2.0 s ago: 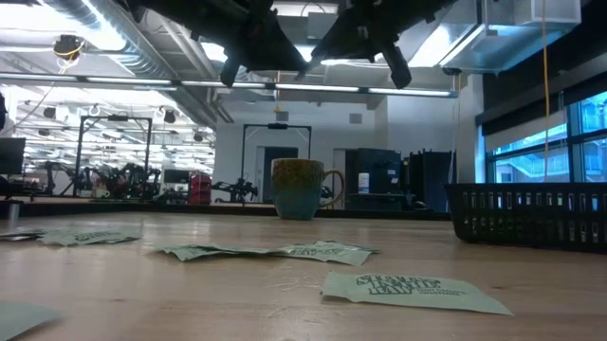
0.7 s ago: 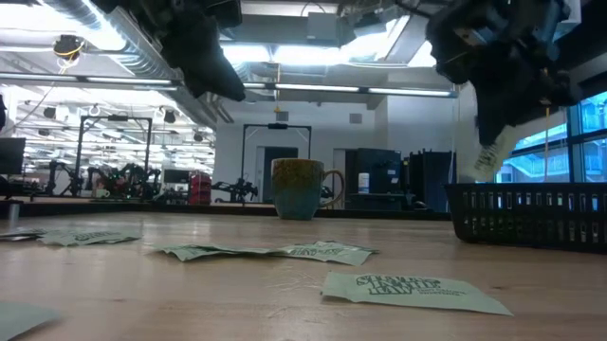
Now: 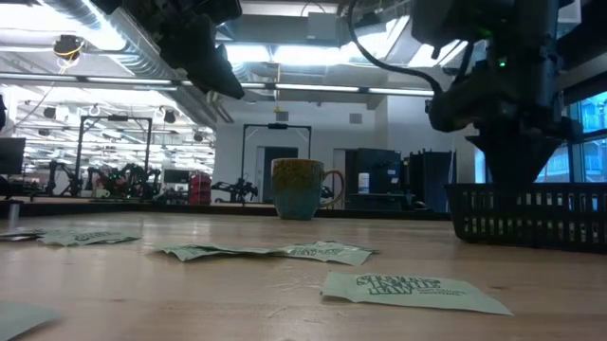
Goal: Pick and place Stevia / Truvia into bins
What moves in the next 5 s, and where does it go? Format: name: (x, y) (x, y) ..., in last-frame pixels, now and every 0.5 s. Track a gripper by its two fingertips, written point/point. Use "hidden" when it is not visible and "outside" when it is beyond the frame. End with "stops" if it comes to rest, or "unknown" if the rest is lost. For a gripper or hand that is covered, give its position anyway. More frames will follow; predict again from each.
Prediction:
green Stevia packet: (340, 248) (340, 248) (340, 248) (338, 247) (336, 247) (338, 243) (390, 167) (463, 127) (499, 180) hidden hidden
green Stevia packet: (321, 254) (321, 254) (321, 254) (319, 253) (317, 252) (306, 251) stops
robot's left gripper: (243, 97)/(241, 92) (245, 100)/(242, 95) (231, 112)/(228, 108) (229, 113)/(226, 109) (229, 112)/(227, 109) (230, 112)/(227, 109) (232, 111)/(229, 108) stops
robot's right gripper: (507, 220)/(508, 220) (519, 203)/(531, 201) (396, 109)/(404, 120) (342, 203)/(345, 204) (337, 259)/(340, 257) (343, 267)/(343, 267) (375, 165)/(375, 165) (488, 134)/(488, 134) (507, 201)/(507, 201) (511, 203)/(514, 203) (439, 106)/(443, 120)

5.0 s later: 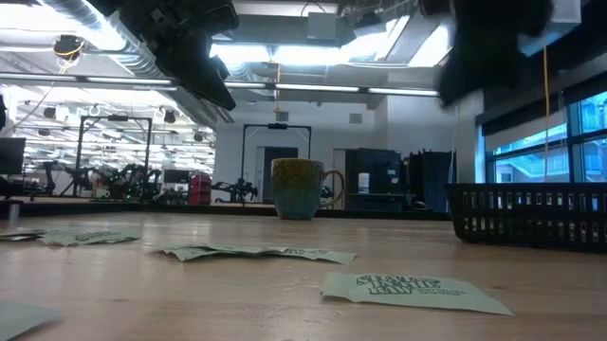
green Stevia packet: (411, 292) (411, 292) (411, 292) (430, 284) (435, 235) (447, 128) (505, 102) (542, 167) hidden hidden hidden
robot's right gripper: (439, 106)/(443, 120) (344, 54)/(346, 75) (435, 285)/(419, 280) (493, 331)/(476, 317) (482, 320)/(481, 319) (464, 116)/(464, 116) (529, 94)/(529, 94) (564, 205)/(564, 204) (556, 220)/(557, 220) (497, 146)/(502, 152) (368, 172)/(368, 177)

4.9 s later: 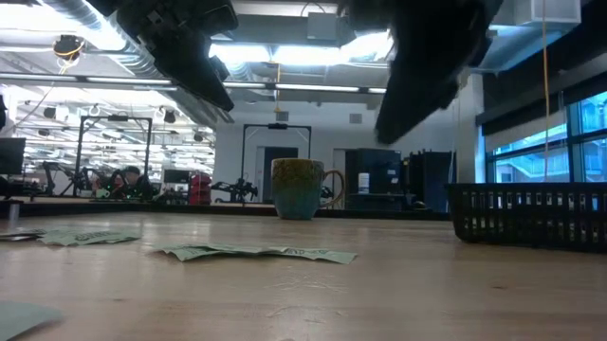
green Stevia packet: (308, 255) (308, 255) (307, 252) (307, 254) (307, 254) (304, 255) (353, 218) (414, 170) (476, 122) hidden hidden
robot's right gripper: (384, 146)/(384, 154) (332, 240)/(335, 237) (351, 276)/(352, 274) (353, 276)/(353, 275) (353, 278)/(353, 277) (361, 291)/(361, 284) (367, 306)/(367, 305) (376, 197)/(376, 197) (488, 103)/(488, 104) (574, 199)/(574, 199) (586, 208)/(586, 206)

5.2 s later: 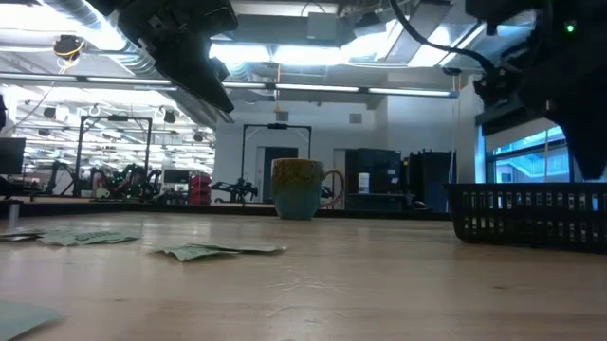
green Stevia packet: hidden hidden hidden hidden hidden hidden hidden hidden hidden (64, 170) (218, 88)
robot's left gripper: (232, 111)/(231, 109) (225, 115)/(223, 113) (131, 150)/(132, 147) (17, 162)/(23, 160) outside outside outside outside outside (14, 192)/(14, 192) (243, 72)/(243, 72)
robot's right gripper: (598, 193)/(602, 189) (457, 134)/(461, 140) (399, 110)/(398, 116) (399, 114)/(394, 116) (392, 107)/(385, 110) (389, 107)/(382, 109) (389, 107)/(382, 109) (389, 107)/(382, 109) (389, 107)/(383, 110) (370, 89)/(366, 94) (310, 5)/(312, 22)

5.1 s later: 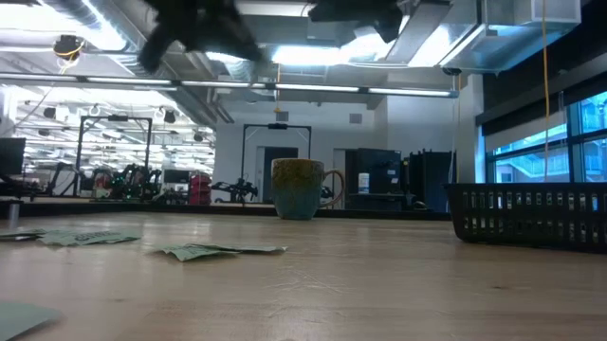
green Stevia packet: (257, 68) (277, 53) (297, 37) (304, 31) (303, 33) (303, 35) (303, 38) (303, 41) (334, 54) (440, 82) hidden
robot's left gripper: (261, 59)/(262, 59) (304, 17)/(304, 17) (301, 14)/(301, 14) (305, 12)/(305, 12) (304, 15)/(304, 14) (305, 16)/(305, 16) (302, 23)/(302, 22) (302, 23)/(302, 22) (298, 28)/(307, 20) (251, 80)/(257, 66) (238, 87)/(243, 72)
robot's right gripper: (309, 9)/(312, 25) (308, 22)/(315, 34) (321, 44)/(327, 56) (309, 35)/(316, 47) (308, 35)/(316, 47) (306, 34)/(314, 46) (306, 35)/(313, 45) (309, 39)/(309, 40) (323, 51)/(323, 51) (483, 98)/(483, 98) (542, 201)/(542, 201)

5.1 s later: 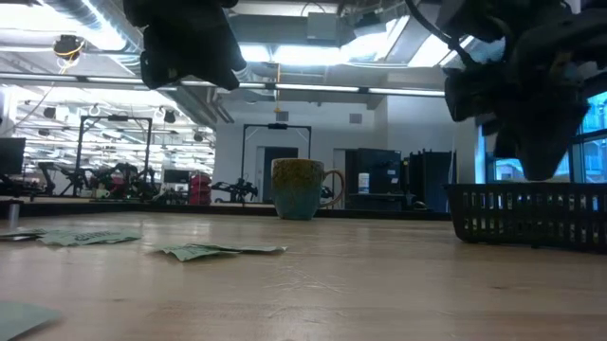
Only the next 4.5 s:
green Stevia packet: (30, 233) (30, 233) (30, 233) (30, 233) (32, 232) (34, 232) (35, 232) (34, 232) (46, 224) (64, 214)
robot's left gripper: (238, 87)/(244, 72) (237, 88)/(242, 72) (158, 137)/(153, 129) (75, 166)/(64, 166) (64, 218)/(51, 221) (67, 234)/(56, 236) (68, 228)/(53, 229) (56, 245)/(43, 246) (47, 246)/(47, 246) (159, 175)/(159, 175)
robot's right gripper: (537, 202)/(537, 202) (516, 205)/(516, 205) (515, 205)/(513, 209) (512, 204)/(513, 210) (507, 203)/(512, 209) (502, 201)/(508, 208) (502, 201)/(508, 208) (501, 200)/(506, 207) (474, 179)/(482, 188) (369, 48)/(371, 73)

